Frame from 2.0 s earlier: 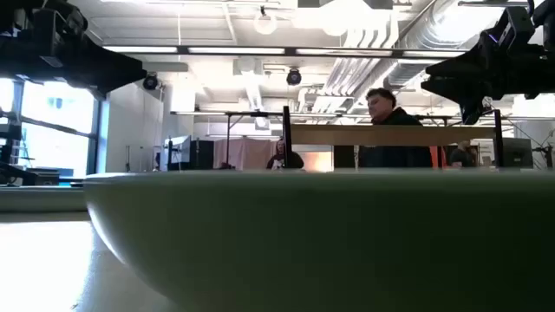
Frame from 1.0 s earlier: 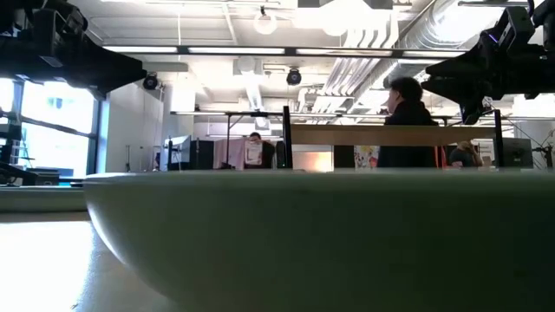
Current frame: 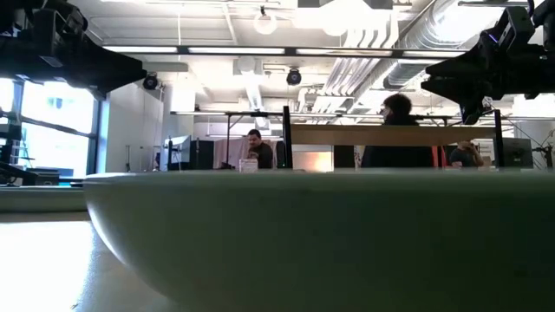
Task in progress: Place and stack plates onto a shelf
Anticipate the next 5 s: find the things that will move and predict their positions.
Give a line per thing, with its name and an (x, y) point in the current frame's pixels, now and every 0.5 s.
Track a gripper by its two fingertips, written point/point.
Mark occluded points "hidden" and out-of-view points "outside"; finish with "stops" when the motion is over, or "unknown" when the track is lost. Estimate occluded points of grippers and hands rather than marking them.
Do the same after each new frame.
robot's left gripper: (147, 71)/(142, 64) (147, 71)/(142, 64) (147, 74)/(144, 61) (146, 49)/(142, 33) (141, 40)/(138, 22) outside outside outside (148, 17)/(149, 2) (149, 28)/(150, 14) (156, 39)/(157, 26)
robot's right gripper: (425, 74)/(422, 85) (425, 74)/(422, 85) (425, 74)/(422, 85) (424, 75)/(421, 86) (425, 55)/(422, 68) outside outside/(429, 0) (416, 41)/(420, 55) (423, 75)/(431, 88) (452, 110)/(464, 120) (466, 168)/(477, 168)

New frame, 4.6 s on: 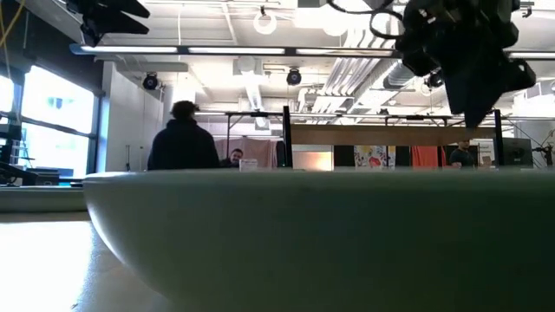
pale pink deep plate: hidden hidden hidden hidden hidden hidden (480, 141) (437, 82) (396, 57) (385, 50) (390, 57)
robot's left gripper: (151, 31)/(152, 18) (156, 39)/(157, 26) (156, 39)/(158, 27) (156, 40)/(159, 29) stops
robot's right gripper: (455, 120)/(467, 129) (467, 173)/(478, 173) (467, 198)/(477, 195) (469, 211)/(479, 207) (480, 210)/(481, 210) (465, 186)/(465, 186) (448, 104)/(448, 104) (415, 26)/(415, 26) (380, 22)/(380, 22) (382, 12)/(382, 12) (402, 44)/(402, 44)

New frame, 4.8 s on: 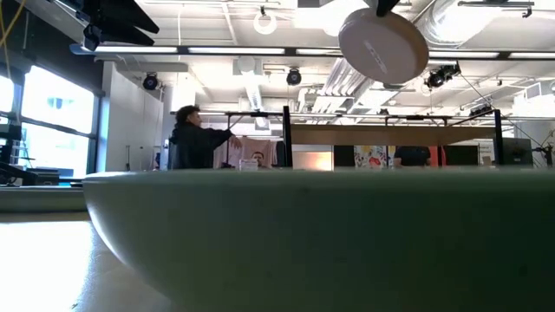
pale pink deep plate: (383, 46) (400, 73) (417, 101) (426, 117) (424, 118) (424, 123) stops
robot's left gripper: (156, 42)/(160, 31) (155, 43)/(160, 33) (155, 43)/(160, 33) (156, 46)/(162, 36) (157, 48)/(163, 38) (157, 48)/(163, 38) (175, 34)/(181, 24) (206, 47)/(209, 40) (221, 96)/(222, 95) (221, 149)/(220, 151) (214, 179)/(212, 183)
robot's right gripper: (381, 20)/(381, 20) (425, 62)/(425, 62) (427, 97)/(427, 97) (421, 107)/(421, 107) (423, 109)/(423, 109) (423, 109)/(422, 108) (400, 70)/(401, 72) (384, 10)/(385, 17) outside/(384, 5) stops

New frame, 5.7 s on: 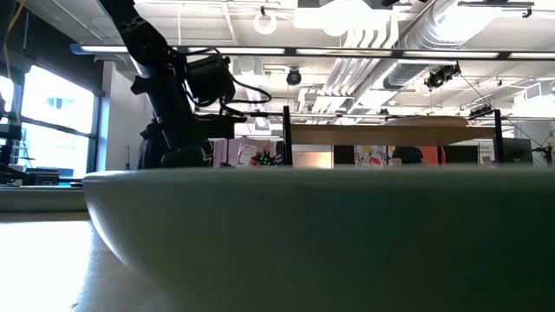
orange flat plate: hidden hidden hidden hidden (227, 84) (241, 69) (254, 58) (257, 67) (268, 57) stops
robot's left gripper: (212, 197)/(210, 200) (211, 198)/(210, 199) (227, 179)/(227, 179) (213, 145)/(213, 146) (221, 73)/(220, 73) (215, 43)/(214, 43) (217, 65)/(217, 66) (219, 71)/(219, 71) (232, 62)/(232, 62) (237, 59)/(236, 59) (239, 59)/(233, 62)
robot's right gripper: outside/(385, 5) outside/(384, 5) outside/(384, 5) outside/(385, 6) outside/(382, 3) (350, 12)/(356, 20) (327, 33)/(334, 40) (313, 53)/(324, 61) (312, 58)/(324, 64) (318, 62)/(320, 63) (321, 64)/(321, 64)

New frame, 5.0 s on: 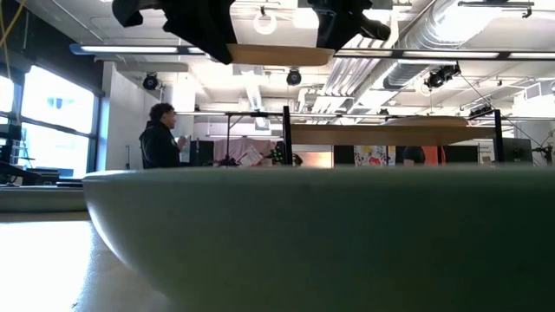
orange flat plate: (271, 55) (306, 67) (355, 58) (398, 75) (412, 89) (417, 100) (416, 108) (418, 112) (421, 115) stops
robot's left gripper: (239, 59)/(233, 62) (244, 54)/(237, 60) (246, 50)/(243, 56) (246, 60)/(245, 64) stops
robot's right gripper: (321, 64)/(321, 64) (349, 63)/(349, 63) (387, 45)/(387, 45) (428, 68)/(428, 68) (454, 88)/(454, 88) (460, 92)/(460, 92) (455, 99)/(455, 99) (456, 103)/(456, 103) (457, 106)/(466, 106) (446, 105)/(455, 107) (448, 106)/(458, 107)

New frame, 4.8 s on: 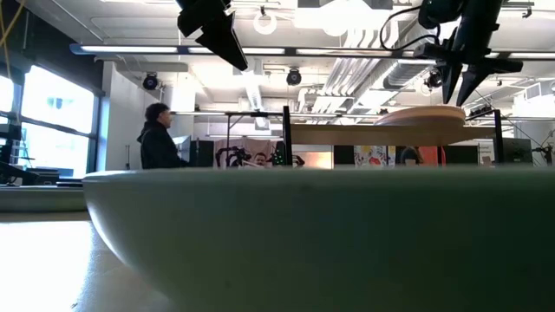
green flat plate: (57, 199) (57, 199) (57, 199) (57, 199) (57, 199) (57, 199) (57, 199) (66, 196) (96, 178) (142, 144) (192, 106)
robot's left gripper: (246, 64)/(246, 67) (246, 64)/(246, 67) (239, 69)/(239, 72) (175, 102)/(179, 102) (131, 148)/(136, 149) (109, 180)/(115, 181) (99, 196)/(105, 198) (98, 204)/(100, 206) (121, 171)/(121, 171) (143, 127)/(143, 127) (158, 96)/(158, 96)
robot's right gripper: (446, 104)/(456, 106) (447, 112)/(457, 112) (444, 101)/(454, 103) (435, 83)/(443, 88) (428, 77)/(437, 82) (428, 75)/(437, 80) (428, 75)/(437, 80) (428, 75)/(437, 80) (428, 76)/(436, 81) (428, 76)/(437, 81) (409, 80)/(420, 87)

